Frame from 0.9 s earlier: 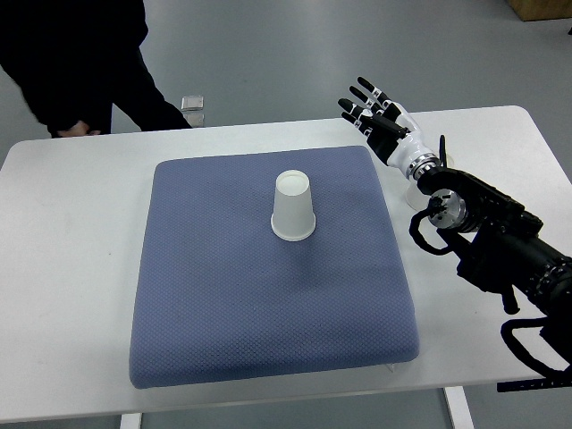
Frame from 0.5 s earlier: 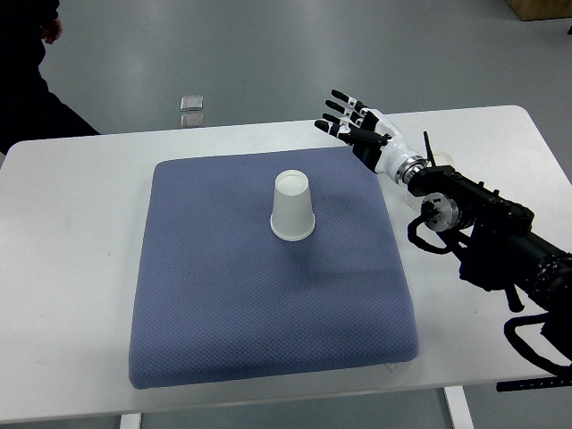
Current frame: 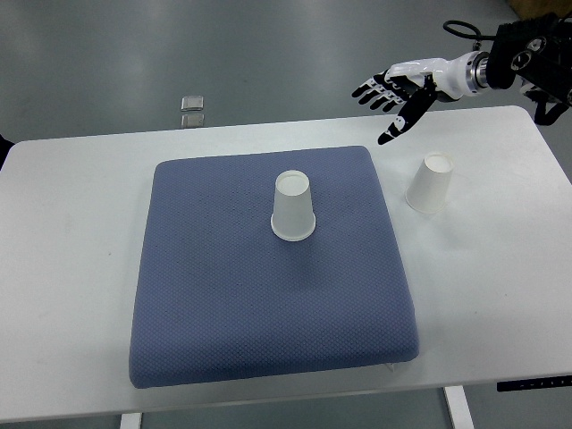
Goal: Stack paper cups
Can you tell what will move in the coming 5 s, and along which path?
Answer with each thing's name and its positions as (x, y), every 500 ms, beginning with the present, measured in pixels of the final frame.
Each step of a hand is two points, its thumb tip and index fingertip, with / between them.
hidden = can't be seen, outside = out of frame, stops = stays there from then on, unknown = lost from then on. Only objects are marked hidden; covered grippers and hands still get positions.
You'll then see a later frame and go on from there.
white paper cup: (430, 183) (430, 183) (430, 183) (430, 183) (430, 184) (431, 177) (424, 129) (363, 137) (303, 145) (278, 158) (286, 161)
five-fingered robot hand: (380, 142)/(353, 95) (431, 91)/(375, 49) (447, 133)/(395, 93) (438, 168)/(399, 129) (435, 189)/(407, 152) (430, 179)/(415, 159) (422, 129)/(406, 114) (361, 137)/(342, 123) (300, 145)/(277, 133) (274, 159)/(251, 148) (282, 162)/(260, 151)

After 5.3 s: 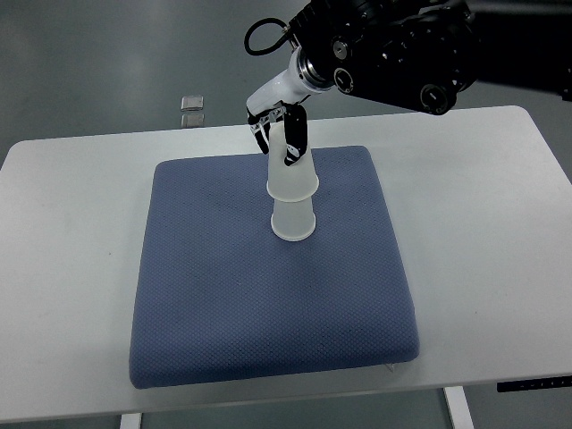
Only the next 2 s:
white paper cup: (291, 163) (292, 176) (293, 190) (294, 200) (291, 202)
five-fingered robot hand: (287, 164)/(265, 153) (282, 153)/(254, 129) (278, 142)/(242, 105) (289, 124)/(253, 78) (362, 75)/(354, 42)

